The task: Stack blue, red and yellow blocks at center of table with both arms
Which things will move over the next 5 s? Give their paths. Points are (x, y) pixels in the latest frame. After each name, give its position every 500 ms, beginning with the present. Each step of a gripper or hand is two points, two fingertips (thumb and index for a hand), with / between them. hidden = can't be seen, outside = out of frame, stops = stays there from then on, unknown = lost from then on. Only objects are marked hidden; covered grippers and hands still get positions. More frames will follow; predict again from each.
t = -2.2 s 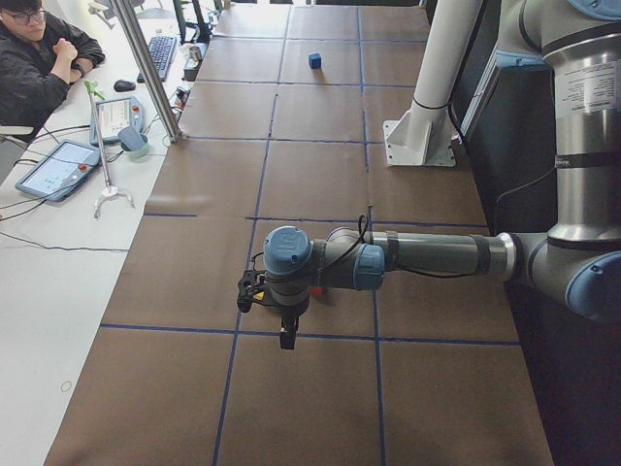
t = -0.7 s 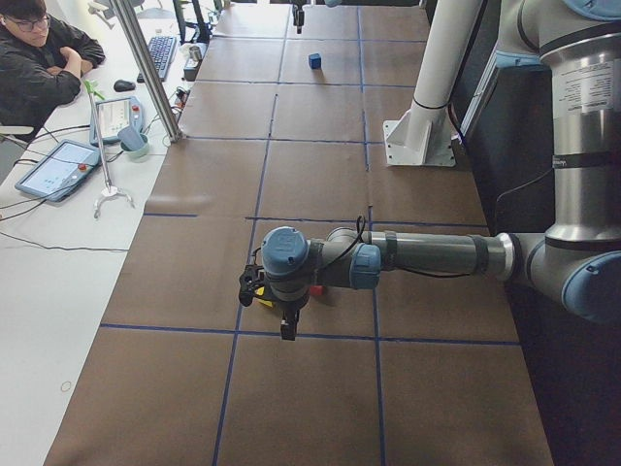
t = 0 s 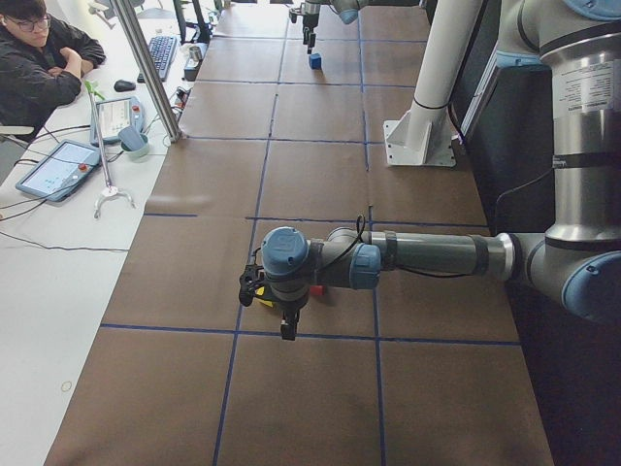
blue block: (314, 61) (314, 61) (314, 61) (314, 61) (303, 75) (297, 91) (300, 110) (303, 130) (304, 137) stops
hand on the left: (62, 53)/(62, 49) (62, 53)/(62, 49) (62, 53)/(62, 49) (62, 53)/(62, 49) (63, 53)/(63, 49) (62, 54)/(63, 49) (61, 55)/(62, 50) (59, 56)/(61, 52) (63, 58)/(65, 54) (69, 61)/(72, 56) (75, 63)/(78, 58)
hand on the right: (58, 68)/(49, 71) (58, 68)/(49, 71) (59, 68)/(49, 71) (59, 69)/(49, 72) (60, 69)/(50, 72) (62, 69)/(53, 73) (67, 68)/(61, 74) (72, 68)/(68, 75) (73, 69)/(68, 76) (72, 70)/(64, 78) (70, 71)/(60, 80)
robot's right gripper: (310, 53)/(306, 45) (317, 59)/(313, 51) (319, 63)/(314, 55) (317, 63)/(314, 58) (304, 68)/(302, 63) (296, 93)/(296, 86) (300, 122)/(301, 114) (301, 137)/(303, 129) (304, 141)/(305, 131) (296, 134)/(297, 120) (273, 99)/(275, 87)

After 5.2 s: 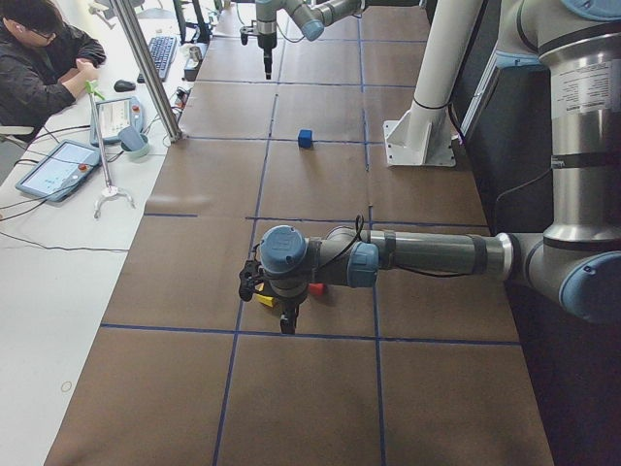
robot's left gripper: (293, 326)/(298, 291) (294, 328)/(299, 294) (293, 326)/(299, 292) (282, 317)/(290, 283) (257, 302)/(271, 271) (262, 295)/(275, 265) (280, 299)/(291, 271) (288, 294)/(297, 267) (302, 290)/(310, 265) (310, 295)/(318, 270) (314, 297)/(321, 274)
robot's right gripper: (269, 84)/(270, 72) (270, 37)/(267, 27) (297, 7)/outside outside stops

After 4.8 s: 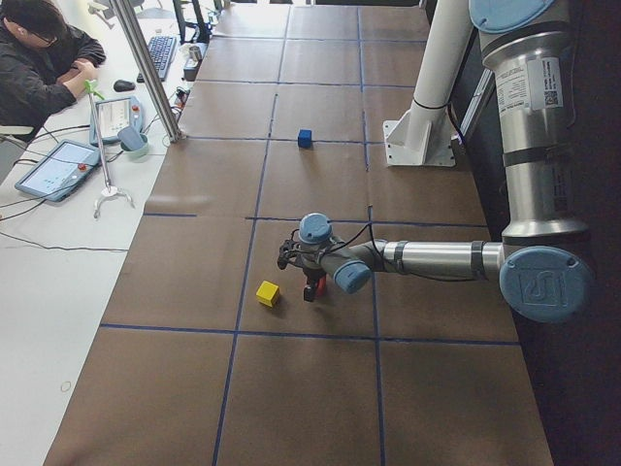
red block: (315, 284) (316, 284) (307, 237) (297, 189) (292, 153) (298, 138) (305, 124) stops
hand on the left: (74, 65)/(77, 61) (72, 68)/(77, 64) (73, 67)/(77, 63) (74, 67)/(77, 63) (75, 66)/(78, 62) (76, 66)/(79, 62) (77, 66)/(80, 61) (61, 59)/(66, 54) (46, 52)/(52, 46) (31, 45)/(39, 39) (30, 46)/(41, 41)
robot's left gripper: (313, 298)/(321, 273) (314, 290)/(319, 275) (299, 260)/(303, 246) (280, 207)/(283, 195) (297, 150)/(298, 140) (305, 128)/(305, 120) (306, 131)/(306, 123) (306, 134)/(306, 126) (307, 135)/(308, 127) (305, 132)/(306, 118) (292, 132)/(294, 116)

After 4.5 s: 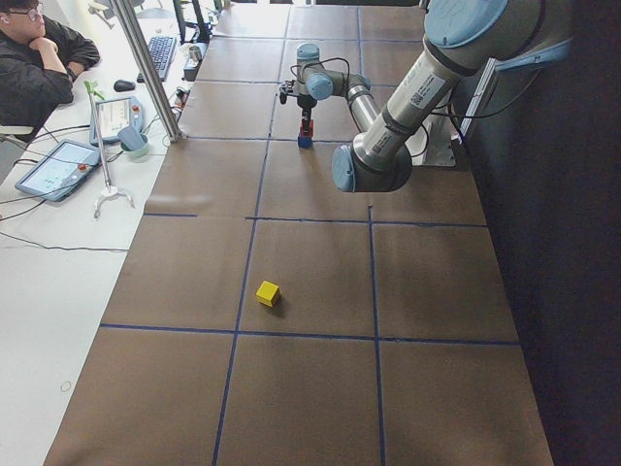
yellow block: (268, 293) (268, 293) (268, 293) (268, 293) (268, 293) (268, 293) (268, 293) (264, 284) (259, 271) (254, 257) (264, 218)
robot's left gripper: (305, 132)/(306, 118) (292, 132)/(294, 116) (268, 179)/(278, 161) (260, 252)/(275, 229) (266, 294)/(281, 268) (264, 299)/(277, 273) (261, 301)/(275, 276) (267, 305)/(280, 281) (269, 301)/(280, 281) (259, 274)/(266, 261) (252, 220)/(256, 207)

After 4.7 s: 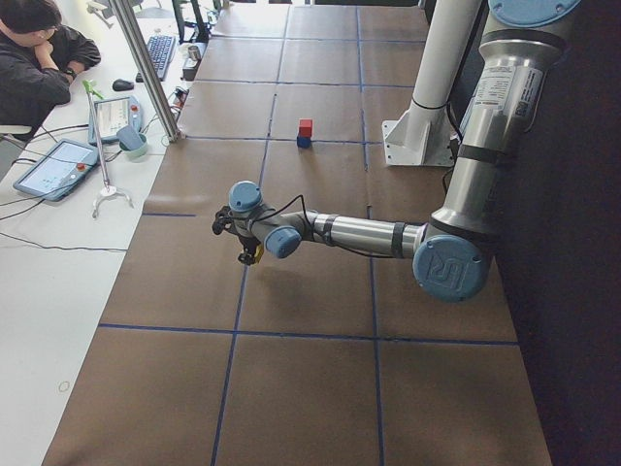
yellow block: (252, 252) (270, 201) (288, 151) (300, 116) (301, 116) (301, 116) (302, 116) stops
robot's left gripper: (254, 259)/(260, 245) (255, 201)/(258, 189) (283, 146)/(285, 135) (304, 123)/(304, 114) (305, 123)/(305, 115) (304, 124)/(304, 116) (305, 125)/(305, 116) stops

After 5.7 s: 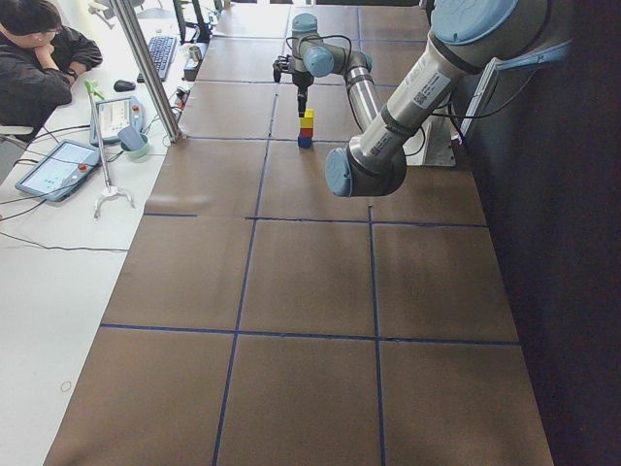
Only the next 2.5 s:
robot's left gripper: (301, 119)/(302, 104) (282, 156)/(289, 138) (259, 228)/(273, 205) (289, 301)/(298, 270) (310, 322)/(315, 288) (308, 320)/(313, 286)

